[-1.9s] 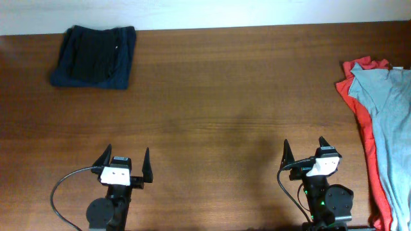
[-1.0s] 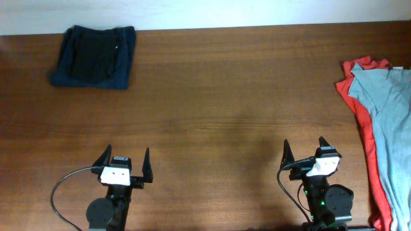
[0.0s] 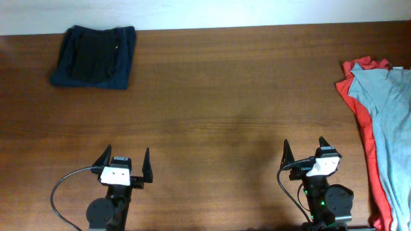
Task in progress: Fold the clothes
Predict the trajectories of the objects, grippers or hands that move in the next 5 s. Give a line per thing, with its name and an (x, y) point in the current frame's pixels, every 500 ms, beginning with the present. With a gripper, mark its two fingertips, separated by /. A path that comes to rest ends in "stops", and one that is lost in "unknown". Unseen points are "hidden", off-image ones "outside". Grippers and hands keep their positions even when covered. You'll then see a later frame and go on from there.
robot's right gripper: (287, 140)/(320, 138) (287, 140)/(320, 138) (287, 140)/(320, 138) (287, 140)/(320, 138) (287, 140)/(320, 138) (287, 140)/(320, 138) (287, 140)/(320, 138) (329, 132)/(372, 138) (349, 93)/(393, 104) (374, 96)/(407, 112) (364, 90)/(390, 100)

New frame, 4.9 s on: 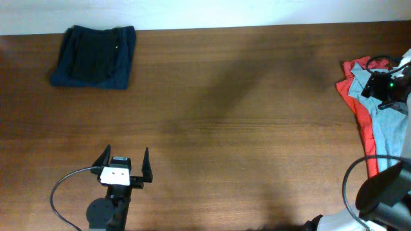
light blue t-shirt: (393, 132) (393, 132) (393, 132) (393, 132) (393, 132) (394, 131) (397, 125) (375, 124) (322, 130) (282, 134) (273, 135)
robot's right gripper: (366, 91)/(393, 102) (367, 81)/(384, 85) (354, 85)/(370, 89) (349, 91)/(363, 94) (354, 89)/(362, 91) (359, 89)/(360, 89) (382, 68)/(382, 68) (339, 39)/(339, 39) (193, 71)/(193, 71) (150, 106)/(150, 106) (149, 99)/(172, 77)

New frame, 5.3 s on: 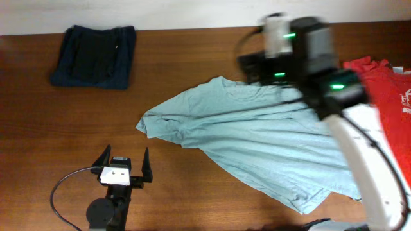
light blue t-shirt: (272, 135) (272, 135) (272, 135) (272, 135) (272, 135) (272, 135) (272, 135) (272, 135) (266, 132) (251, 125) (233, 117)
robot's left gripper: (109, 147)/(144, 148) (109, 147)/(144, 148) (106, 140)/(143, 143) (109, 77)/(149, 88) (182, 44)/(206, 66) (194, 53)/(213, 74) (192, 70)/(208, 88) (193, 79)/(203, 89) (198, 85)/(198, 85) (173, 73)/(173, 73) (135, 75)/(145, 77)
robot's right gripper: (244, 61)/(278, 52) (310, 66)/(345, 71) stops

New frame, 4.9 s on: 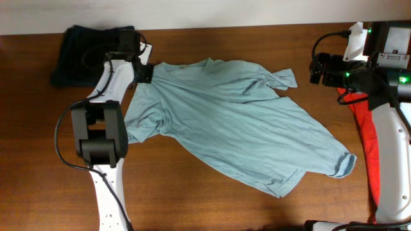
robot's left gripper: (141, 75)/(142, 75) (132, 64)/(147, 65) (159, 87)/(159, 87) (142, 108)/(142, 108) (147, 128)/(147, 128) (146, 151)/(146, 151) (149, 99)/(152, 99) (200, 46)/(215, 54) (207, 54)/(219, 64) (208, 60)/(218, 68) (211, 64)/(212, 65)

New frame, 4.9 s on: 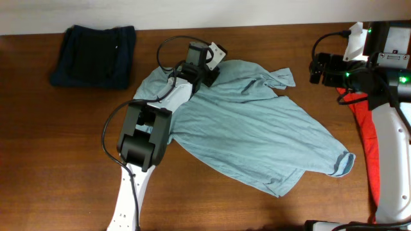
light blue t-shirt: (228, 118) (227, 117) (225, 116) (225, 116) (225, 116) (225, 116) (226, 116) (234, 114) (240, 111) stops
robot's left gripper: (210, 63)/(214, 66) (189, 60)/(189, 60) (176, 43)/(190, 49) (169, 22)/(194, 27) (172, 41)/(202, 48) stops
robot's right gripper: (311, 66)/(346, 71) (311, 66)/(346, 71) (311, 66)/(346, 71) (311, 66)/(346, 71) (308, 74)/(340, 79) (309, 111)/(309, 111) (301, 129)/(301, 129) (310, 109)/(310, 109) (323, 87)/(324, 87) (339, 65)/(347, 68) (346, 101)/(356, 105)

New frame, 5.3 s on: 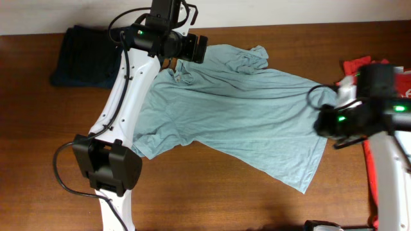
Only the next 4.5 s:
robot's right gripper: (312, 126)/(321, 129) (277, 149)/(284, 150) (278, 163)/(284, 163) (284, 168)/(289, 170) (288, 178)/(290, 179) (289, 178)/(290, 178) (288, 173)/(288, 173) (282, 178)/(297, 184) (276, 164)/(301, 171) (274, 172)/(293, 177)

